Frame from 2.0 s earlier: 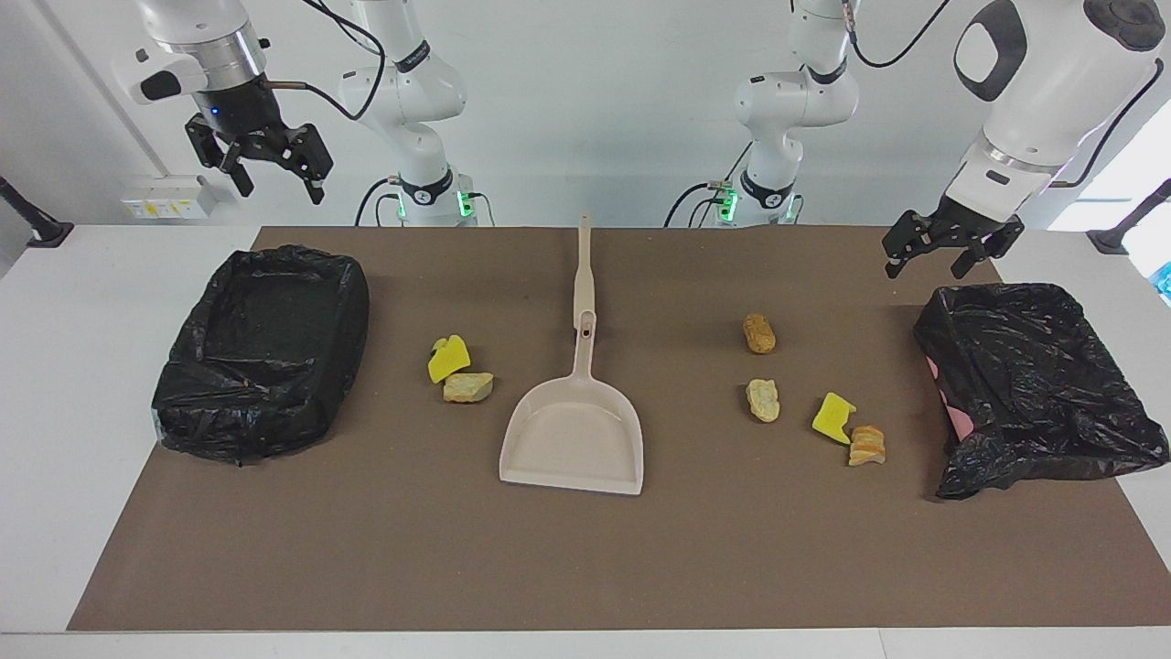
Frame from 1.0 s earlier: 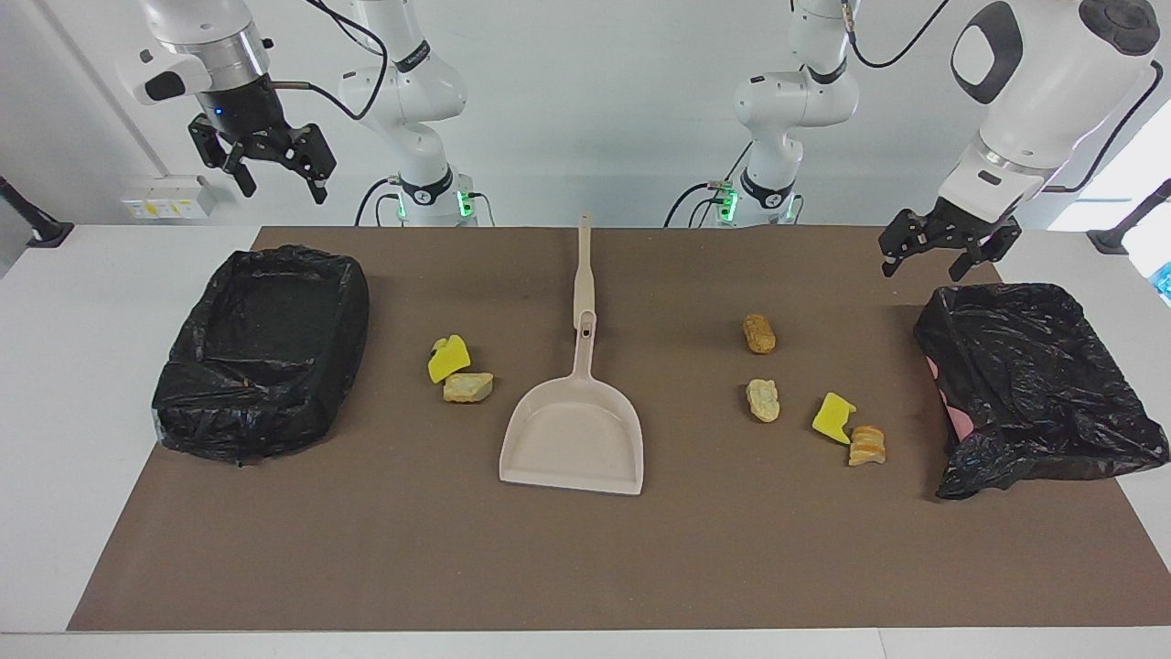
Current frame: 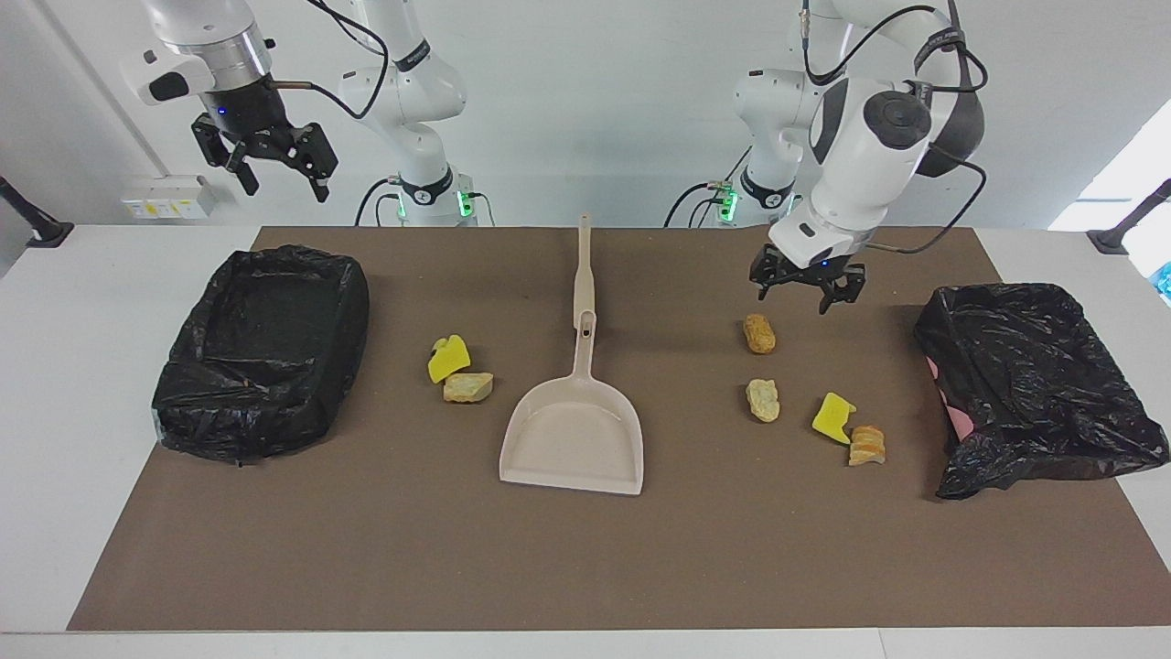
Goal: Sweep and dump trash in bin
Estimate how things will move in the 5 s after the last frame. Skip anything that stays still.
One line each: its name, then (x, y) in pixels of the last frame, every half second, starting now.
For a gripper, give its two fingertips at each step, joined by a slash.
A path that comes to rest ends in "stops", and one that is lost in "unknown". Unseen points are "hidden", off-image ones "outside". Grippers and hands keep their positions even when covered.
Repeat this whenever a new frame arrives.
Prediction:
beige hand brush: (584, 278) (584, 278) (584, 278) (584, 278) (582, 279) (589, 281) (611, 282) (686, 306) (829, 368) (899, 422) (904, 434)
robot's left gripper: (768, 298)/(824, 310) (668, 291)/(719, 301) (593, 273)/(639, 281) (573, 259)/(616, 267) (570, 261)/(602, 267) (584, 262)/(596, 263) (639, 261)/(652, 259) (718, 291)/(731, 291) (822, 326)/(837, 327) (909, 380)/(925, 382) (908, 403)/(924, 407)
robot's right gripper: (256, 191)/(321, 197) (256, 191)/(321, 198) (256, 191)/(321, 198) (258, 191)/(323, 198) (257, 192)/(323, 197) (257, 192)/(323, 197) (274, 202)/(339, 205) (383, 264)/(445, 269) (519, 333)/(573, 341) (561, 349)/(611, 354) (570, 350)/(596, 352)

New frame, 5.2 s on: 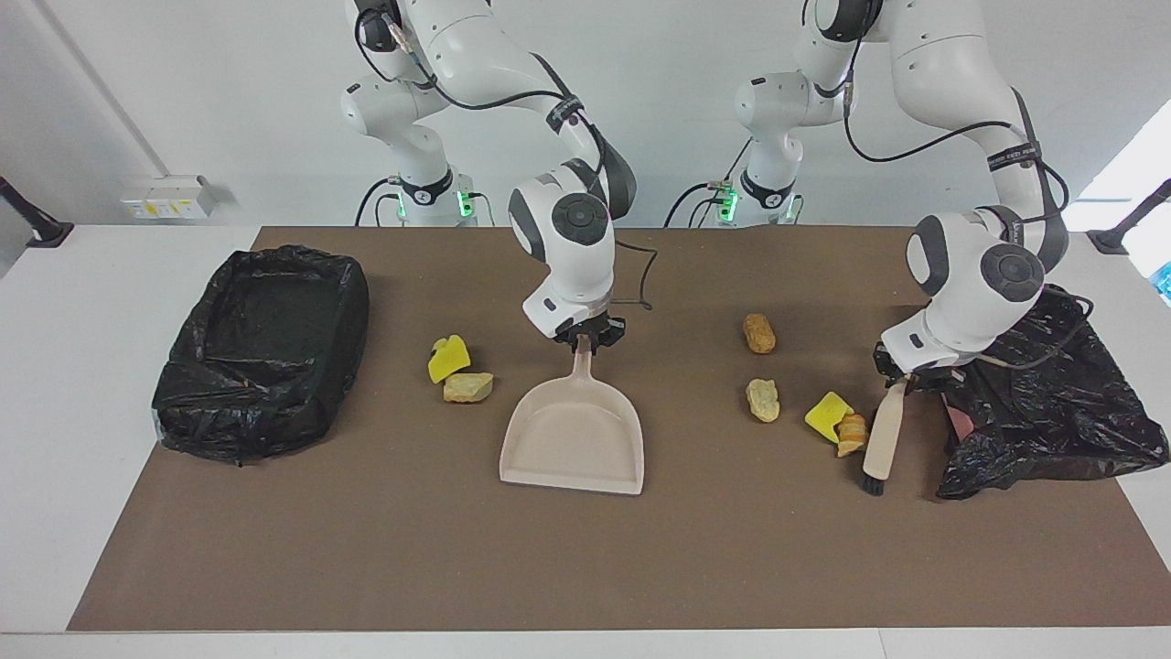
beige dustpan: (574, 423) (595, 410) (611, 375) (623, 339) (637, 330) stops
beige hand brush: (886, 427) (844, 399) (806, 382) (799, 369) (795, 360) (783, 359) (703, 328) (714, 308) (767, 304) (788, 305) (736, 300)
brown nugget: (759, 333) (759, 333) (759, 333) (759, 333) (759, 333) (759, 333) (747, 328) (747, 326) (747, 326) (743, 327) (711, 325)
pale food chunk: (763, 399) (758, 397) (743, 393) (736, 392) (732, 390) (725, 388) (640, 346) stops
yellow-green sponge piece: (829, 416) (790, 386) (759, 367) (752, 364) (749, 363) (745, 361) (675, 324) (662, 313) stops
golden croissant piece: (853, 434) (809, 405) (773, 389) (765, 388) (760, 387) (752, 386) (692, 361) (687, 352) (689, 347) (688, 346) (679, 350)
robot's left gripper: (893, 386)/(908, 391) (847, 355)/(860, 362) (813, 345)/(826, 350) (802, 323)/(815, 326) (808, 326)/(821, 329) (786, 329)/(799, 333) (721, 300)/(732, 307) (716, 271)/(729, 275) (761, 272)/(774, 273) (784, 279)/(796, 278) (717, 273)/(729, 273)
robot's right gripper: (576, 350)/(592, 352) (556, 352)/(572, 345) (537, 334)/(545, 321) (559, 316)/(562, 303) (572, 318)/(576, 305) stops

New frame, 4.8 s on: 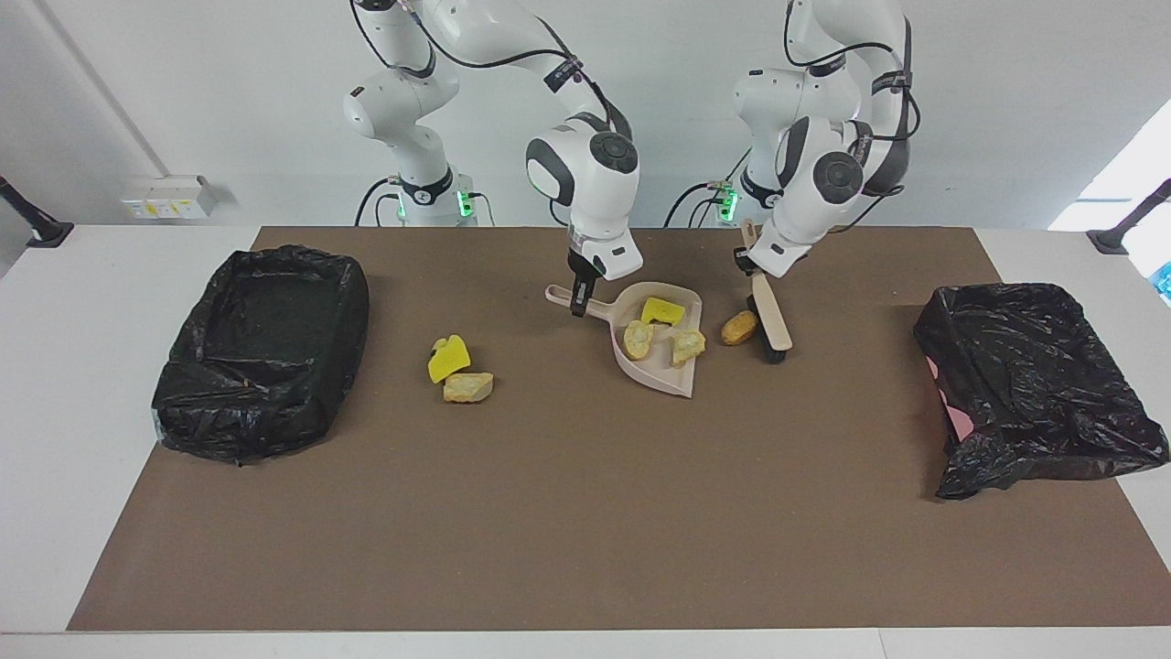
beige dustpan: (644, 335) (644, 335) (641, 334) (638, 332) (572, 305) (468, 283) (356, 280) (253, 281) (230, 285) (211, 276) (197, 259)
beige hand brush: (767, 302) (696, 296) (701, 308) (736, 328) (752, 335) (732, 329) (683, 305) (637, 276) (627, 268) stops
brown nugget: (739, 328) (674, 322) (650, 321) (643, 322) (572, 294) (468, 270) (357, 267) (273, 274) (311, 297) (322, 304) (322, 304)
pale food chunk: (637, 339) (632, 339) (627, 340) (622, 342) (544, 314) (432, 294) (315, 291) (230, 295) (279, 322) (282, 336) (268, 339)
yellow-green sponge piece: (662, 311) (641, 313) (630, 312) (622, 311) (551, 279) (445, 254) (334, 250) (244, 255) (266, 274) (262, 273) (256, 264)
golden croissant piece: (688, 346) (667, 355) (657, 358) (653, 359) (576, 334) (463, 315) (347, 312) (258, 317) (298, 342) (309, 350) (309, 350)
robot's left gripper: (750, 275)/(762, 274) (673, 269)/(685, 270) (665, 275)/(677, 277) (724, 301)/(736, 301) (754, 309)/(767, 309) (707, 296)/(720, 296) (635, 256)/(647, 256) (619, 243)/(631, 243) (614, 248)/(650, 244) (668, 289)/(708, 279) (752, 325)/(798, 319)
robot's right gripper: (578, 315)/(582, 303) (578, 315)/(582, 303) (578, 315)/(581, 303) (577, 314)/(581, 302) (512, 271)/(520, 259) (339, 239)/(352, 226) (172, 230)/(187, 219) (124, 236)/(135, 222) (130, 253)/(138, 238) (107, 237)/(114, 221) (105, 218)/(111, 203)

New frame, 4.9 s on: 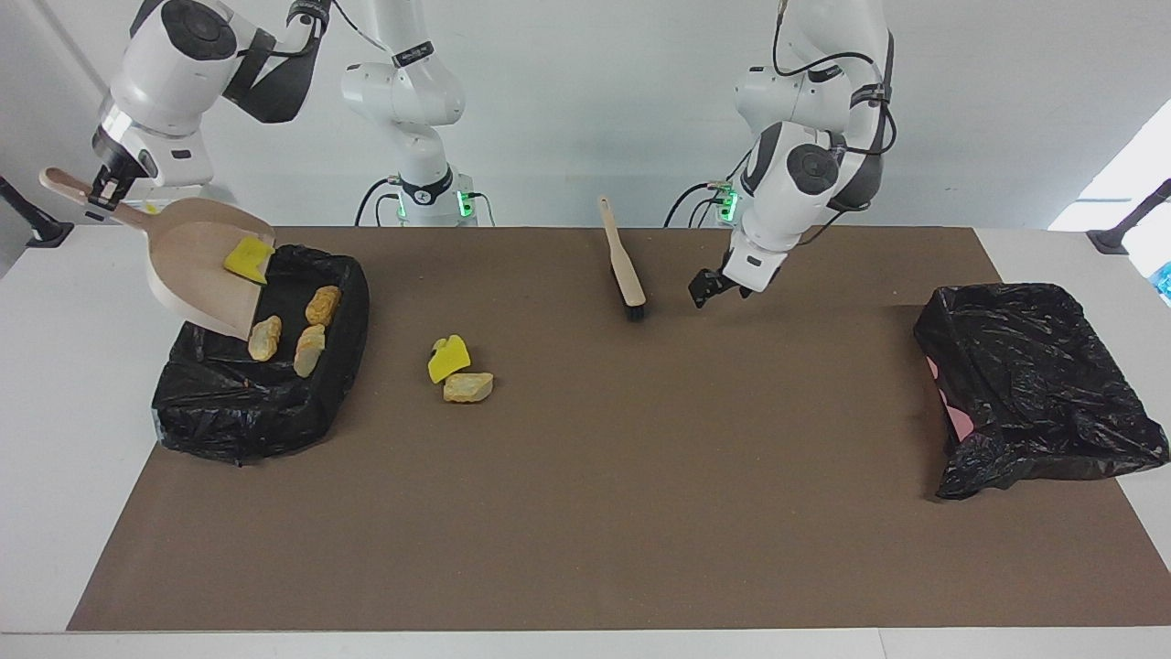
beige dustpan: (196, 258) (199, 262) (232, 247) (368, 308) (496, 366) (626, 421) (646, 438) (655, 444) stops
yellow-green sponge piece: (249, 260) (273, 273) (296, 297) stops
robot's left gripper: (726, 317)/(770, 308) (815, 336)/(866, 337) (870, 327)/(924, 329) (893, 294)/(951, 293) (908, 255)/(969, 255) (906, 254)/(968, 254) (908, 254)/(970, 254) (908, 254)/(970, 254) (908, 254)/(970, 254) (908, 254)/(969, 254) (872, 254)/(936, 256)
robot's right gripper: (99, 214)/(106, 199) (121, 229)/(126, 214) (137, 189)/(149, 177) (277, 235)/(295, 227) (452, 290)/(470, 285) (594, 342)/(612, 340) (632, 370)/(649, 369) (621, 367)/(660, 364) (585, 297)/(637, 294) (582, 231)/(628, 222) (587, 222)/(628, 210)

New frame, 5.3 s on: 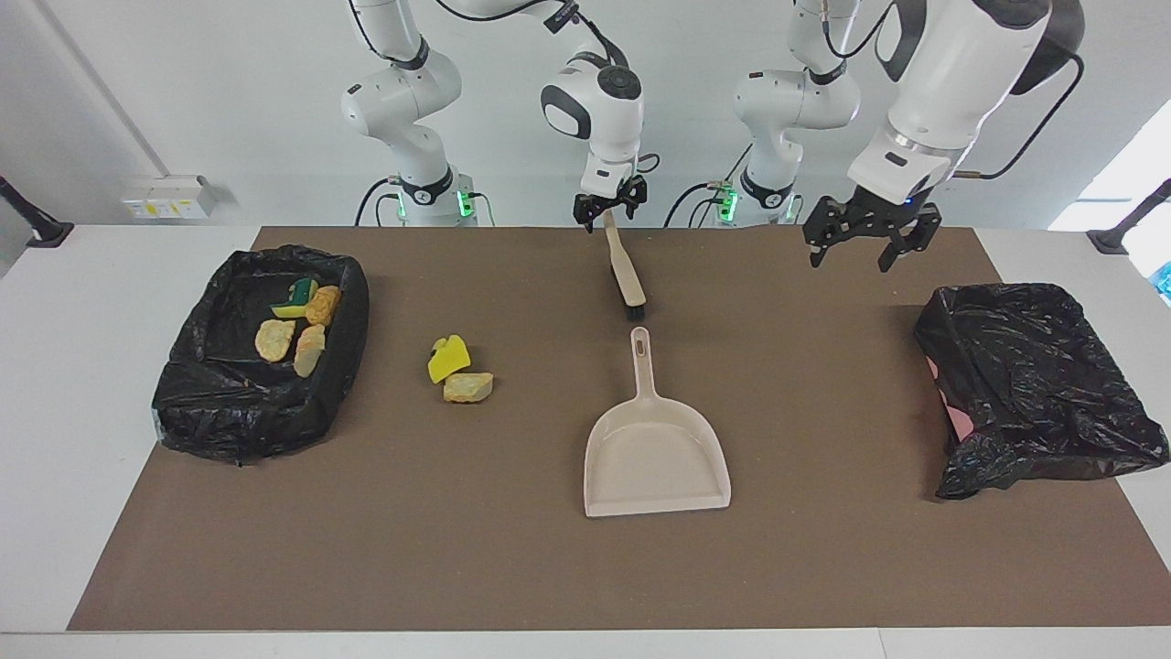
beige dustpan: (655, 443) (655, 443) (655, 443) (655, 443) (655, 443) (665, 445) (681, 443) (676, 425) (669, 409) (656, 389) (624, 366)
beige hand brush: (624, 265) (624, 265) (626, 264) (623, 257) (566, 265) (468, 297) (409, 335) (435, 346) (488, 340) (475, 337) (483, 328)
yellow-green sponge piece: (448, 361) (448, 361) (448, 361) (448, 361) (448, 361) (448, 361) (448, 361) (468, 357) (521, 350) stops
small yellow-green sponge piece: (445, 348) (445, 348) (445, 348) (445, 348) (445, 348) (445, 348) (445, 348) (461, 343) (506, 329) stops
beige bread chunk: (468, 386) (468, 386) (468, 386) (468, 386) (468, 386) (468, 386) (468, 386) (485, 385) (531, 382) stops
robot's left gripper: (819, 263)/(882, 267) (732, 315)/(790, 320) (642, 364)/(695, 365) (626, 374)/(675, 376) (633, 377)/(662, 377) (645, 380)/(662, 380) (693, 367)/(711, 371) (720, 357)/(735, 368) (735, 357)/(744, 371) (702, 342)/(707, 356) (675, 332)/(679, 345)
robot's right gripper: (591, 231)/(629, 218) (590, 231)/(626, 219) (605, 228)/(619, 223) (600, 226)/(611, 222) (548, 212)/(561, 210) (457, 248)/(471, 251) (381, 286)/(396, 286) (431, 297)/(445, 295) (478, 293)/(491, 291) (460, 281)/(473, 282) (484, 278)/(497, 277)

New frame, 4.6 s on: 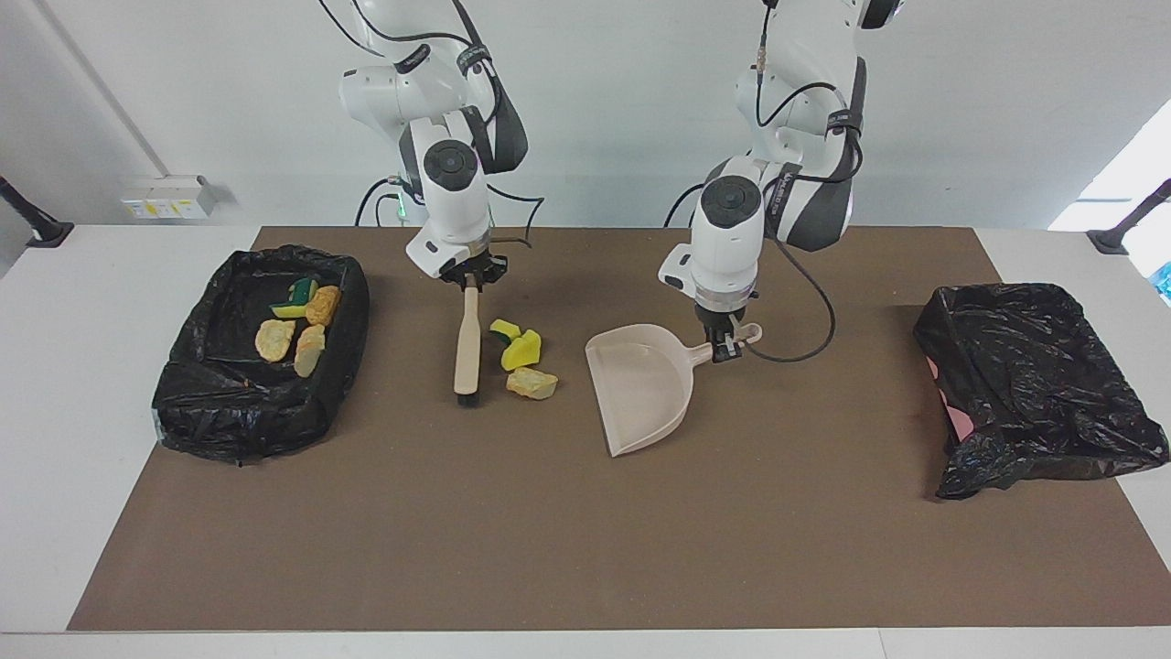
beige dustpan: (651, 383) (613, 359) (612, 359) (620, 365) (650, 384) (718, 391) (812, 385) (888, 368) (940, 353) (1040, 348) (1103, 351)
beige hand brush: (468, 337) (489, 324) (523, 303) (538, 267) (527, 222) (574, 244) (607, 265) (610, 269) stops
yellow-green sponge piece: (521, 351) (523, 351) (569, 357) (611, 367) (641, 384) (714, 393) (812, 388) (888, 371) (939, 355) (1034, 347) (1086, 349)
small yellow-green sponge piece: (505, 331) (512, 331) (560, 331) (603, 337) (630, 353) (694, 358) (781, 349) (856, 335) (909, 322) (1004, 316) (1059, 319)
beige bread chunk: (531, 383) (531, 383) (579, 384) (623, 391) (654, 409) (729, 421) (828, 418) (906, 402) (957, 385) (1054, 375) (1107, 376)
robot's left gripper: (692, 340)/(696, 353) (672, 331)/(675, 344) (670, 331)/(674, 343) (676, 338)/(680, 350) (727, 361)/(733, 375) (800, 364)/(808, 380) (892, 359)/(904, 375) (977, 343)/(990, 358) (1079, 312)/(1093, 326) outside outside
robot's right gripper: (458, 275)/(472, 276) (502, 278)/(515, 277) (558, 270)/(571, 267) (515, 215)/(530, 213) (517, 171)/(532, 170) (583, 204)/(596, 204) (598, 227)/(610, 227) (599, 232)/(611, 231) (594, 236)/(607, 236) (590, 238)/(612, 238) (578, 260)/(623, 259)

